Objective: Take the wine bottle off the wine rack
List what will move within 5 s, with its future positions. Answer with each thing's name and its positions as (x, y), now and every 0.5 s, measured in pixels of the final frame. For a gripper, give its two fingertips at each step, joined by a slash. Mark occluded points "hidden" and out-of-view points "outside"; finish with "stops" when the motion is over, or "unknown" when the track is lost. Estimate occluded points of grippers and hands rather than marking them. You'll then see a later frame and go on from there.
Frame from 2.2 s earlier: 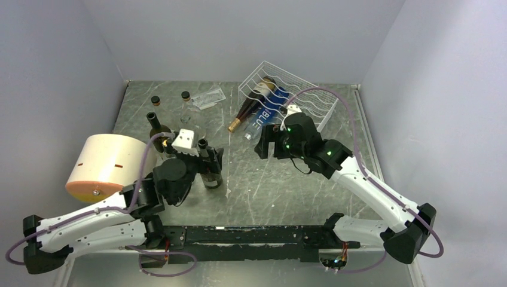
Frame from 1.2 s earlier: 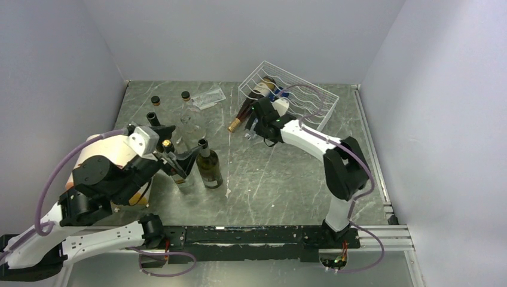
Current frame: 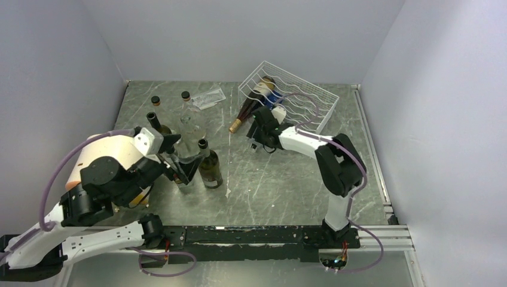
blue glass bottle: (266, 117) (266, 140) (270, 155) (274, 161) (274, 167) (274, 171) (273, 171) (272, 167) (274, 163) (287, 159) (318, 149)
robot's left gripper: (182, 135)/(205, 153) (210, 128)/(232, 147) (253, 145)/(264, 172) (267, 168)/(270, 194) (279, 168)/(281, 193) (285, 166)/(287, 186) (286, 167)/(289, 186) (273, 158)/(282, 175) (272, 152)/(282, 167) (265, 147)/(280, 168) (251, 133)/(269, 157)
robot's right gripper: (251, 135)/(264, 141) (262, 161)/(277, 162) (276, 175)/(290, 174) (280, 180)/(295, 179) (282, 182)/(297, 181) (282, 183)/(296, 182) (283, 183)/(298, 182) (273, 165)/(292, 163) (271, 160)/(288, 157) (281, 153)/(297, 151) (314, 130)/(332, 133)

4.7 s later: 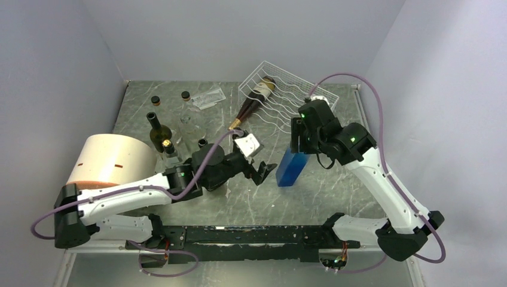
blue glass bottle: (295, 157) (339, 142) (355, 147) stops
brown wine bottle with gold foil: (254, 101) (254, 101) (254, 101) (254, 101) (254, 101) (254, 101) (254, 101) (254, 101) (254, 101) (254, 101) (255, 112)
robot's left gripper: (260, 140)/(276, 163) (239, 123)/(258, 147) (211, 125)/(230, 148) (218, 129)/(238, 150) (223, 129)/(243, 150) (219, 124)/(241, 143) (206, 122)/(230, 138) (199, 125)/(222, 140) (200, 126)/(223, 141) (205, 128)/(227, 143) (217, 130)/(239, 145)
robot's right gripper: (293, 144)/(311, 144) (337, 126)/(354, 132) (356, 131)/(371, 140) (354, 129)/(375, 141) (359, 119)/(384, 134) (334, 99)/(363, 107) (248, 115)/(271, 117) (227, 116)/(246, 125) (228, 125)/(242, 132) (232, 127)/(238, 130) (244, 140)/(249, 143)

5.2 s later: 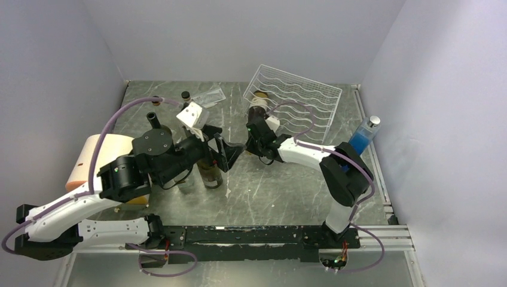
brown wine bottle with gold foil: (256, 118) (254, 127) (256, 143) (262, 150) (268, 156) (269, 162) (266, 163) (263, 161) (262, 161) (272, 164) (293, 167)
robot's left gripper: (223, 129)/(245, 144) (220, 128)/(243, 144) (222, 128)/(244, 145) (250, 150)/(260, 177) (267, 172)/(269, 200) (281, 164)/(286, 188) (285, 160)/(290, 172) (277, 155)/(284, 166) (275, 153)/(282, 164) (272, 152)/(284, 168) (273, 152)/(287, 176)
robot's right gripper: (246, 146)/(252, 149) (241, 161)/(247, 163) (255, 180)/(261, 181) (270, 178)/(277, 178) (280, 178)/(287, 178) (286, 180)/(293, 179) (286, 174)/(293, 173) (276, 156)/(286, 156) (271, 159)/(282, 159) (275, 157)/(281, 157) (303, 149)/(310, 149)

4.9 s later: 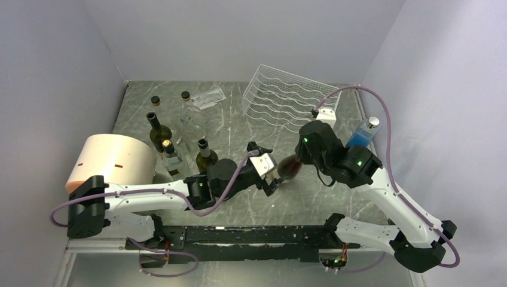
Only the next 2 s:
brown wine bottle with gold foil: (291, 166) (311, 172) (315, 173) stops
robot's left gripper: (274, 151)/(288, 176) (269, 145)/(284, 171) (264, 140)/(281, 164) (256, 134)/(275, 155) (234, 97)/(257, 115)
robot's right gripper: (299, 148)/(306, 148) (322, 152)/(330, 152) (323, 150)/(331, 151) (325, 147)/(339, 152) (321, 134)/(348, 140)

